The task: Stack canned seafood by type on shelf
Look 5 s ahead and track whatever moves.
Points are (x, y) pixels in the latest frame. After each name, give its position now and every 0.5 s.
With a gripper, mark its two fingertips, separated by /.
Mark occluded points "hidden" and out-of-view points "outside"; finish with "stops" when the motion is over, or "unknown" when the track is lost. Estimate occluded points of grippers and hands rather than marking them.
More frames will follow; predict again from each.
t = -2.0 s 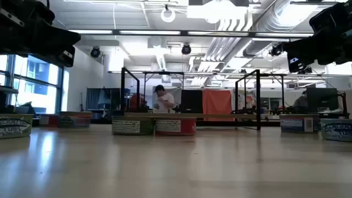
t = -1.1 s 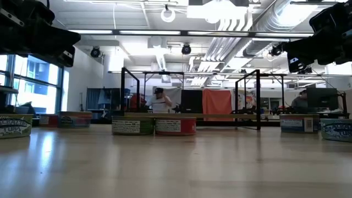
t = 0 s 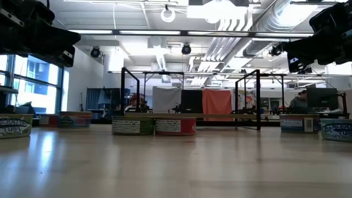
green tuna can: (133, 125) (133, 125) (133, 125) (133, 125) (133, 125) (134, 125) (144, 122) (152, 107) (168, 87) (168, 93) (158, 108)
red tuna can: (175, 126) (175, 126) (175, 126) (175, 126) (175, 126) (176, 126) (185, 126) stops
robot's left gripper: (80, 38)/(80, 38) outside (68, 14)/(68, 14) (100, 61)/(99, 60) (123, 84)/(115, 84) (126, 120)/(117, 127) (134, 124)/(134, 124) (142, 101)/(142, 101) (169, 74)/(169, 74) (173, 90)/(173, 90) (161, 102)/(161, 102)

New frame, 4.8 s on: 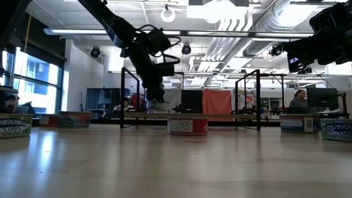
red tuna can: (188, 126) (188, 126) (188, 126) (188, 126) (188, 126) (188, 126) (188, 126) (183, 126) (175, 126) stops
robot's left gripper: (162, 102)/(162, 102) (159, 102)/(159, 104) (162, 79)/(163, 81) (157, 69)/(157, 69) (146, 66)/(145, 66) (146, 69)/(146, 69) (147, 72)/(147, 72) (137, 99)/(131, 98) (158, 124)/(157, 125) (136, 106)/(135, 108) (140, 116)/(138, 117)
robot's right gripper: (284, 49)/(284, 49) (284, 49)/(284, 49) (284, 49)/(284, 49) (284, 49)/(284, 49) (280, 47)/(280, 47) (268, 34)/(268, 34) (220, 70)/(217, 73) (215, 128)/(210, 123) (199, 121)/(195, 120) (195, 99)/(187, 99) (198, 107)/(191, 105)

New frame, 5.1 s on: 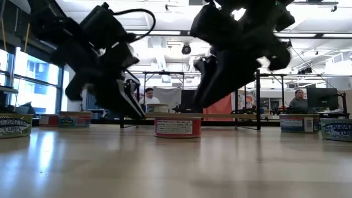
red tuna can: (178, 127) (180, 127) (182, 127) (183, 120) (186, 110) (188, 105) (190, 107) stops
robot's left gripper: (143, 121)/(140, 122) (151, 116)/(147, 118) (139, 112)/(137, 114) (141, 112)/(139, 114) (128, 120)/(126, 123) (124, 121)/(122, 125) (133, 114)/(132, 117) (137, 111)/(136, 114) stops
robot's right gripper: (208, 107)/(200, 107) (209, 113)/(208, 111) (171, 97)/(172, 97) (174, 130)/(176, 127) (189, 117)/(189, 117) (185, 83)/(185, 83) (187, 103)/(187, 103) (184, 104)/(184, 104) (184, 104)/(184, 104) (186, 102)/(187, 97) (177, 74)/(181, 70)

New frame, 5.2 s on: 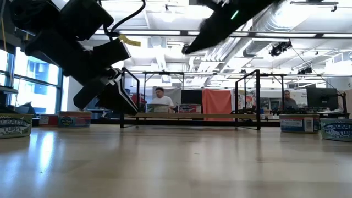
green solid white tuna can: hidden hidden hidden hidden hidden hidden hidden hidden (333, 141) (326, 138) (326, 138)
robot's left gripper: (136, 111)/(136, 114) (141, 103)/(141, 105) (144, 89)/(143, 91) (155, 70)/(153, 72) (159, 58)/(158, 59) (159, 59)/(158, 60) (159, 62)/(158, 63) (157, 65)/(156, 67) (155, 74)/(154, 76) stops
robot's right gripper: (190, 49)/(192, 49) (329, 38)/(327, 44) outside outside (329, 101)/(329, 101) (322, 34)/(321, 40) outside outside outside outside outside

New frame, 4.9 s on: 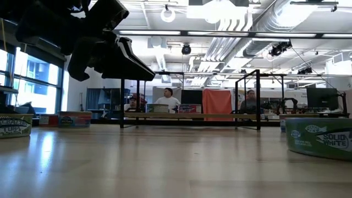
red tuna can: hidden hidden hidden hidden hidden hidden hidden (199, 51) (184, 53) (180, 51) (176, 59)
robot's left gripper: (154, 76)/(153, 78) (154, 76)/(153, 78) (154, 76)/(153, 78) (155, 76)/(153, 78) (155, 76)/(154, 78) (161, 61)/(159, 66) (170, 38)/(165, 56) (181, 34)/(176, 57) (179, 44)/(175, 59) (174, 44)/(169, 57) (171, 56)/(168, 62)
robot's right gripper: outside outside outside outside outside (313, 62)/(316, 67) (223, 54)/(223, 66) (192, 42)/(190, 55) (181, 45)/(179, 58) (181, 45)/(176, 69) (190, 74)/(193, 81)

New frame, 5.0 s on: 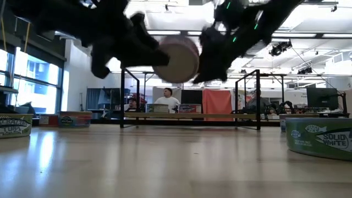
red tuna can: (176, 59) (177, 65) (175, 71) (161, 86) (157, 95) (164, 91) (171, 93) (180, 100) (189, 106) stops
robot's left gripper: (171, 56)/(168, 62) (173, 63)/(171, 67) (173, 62)/(172, 66) (162, 76)/(161, 84) (160, 85)/(159, 91) (167, 76)/(165, 81) (158, 85)/(156, 95) (140, 88)/(141, 99) (142, 81)/(143, 91) (139, 69)/(140, 79) (108, 51)/(109, 56)
robot's right gripper: (190, 74)/(193, 81) (194, 30)/(191, 34) (180, 60)/(179, 55) (184, 61)/(184, 60) (183, 66)/(183, 65) (169, 86)/(171, 80) (181, 81)/(183, 78) (192, 92)/(192, 86) (189, 108)/(190, 99) (176, 85)/(184, 81) (155, 54)/(163, 58)

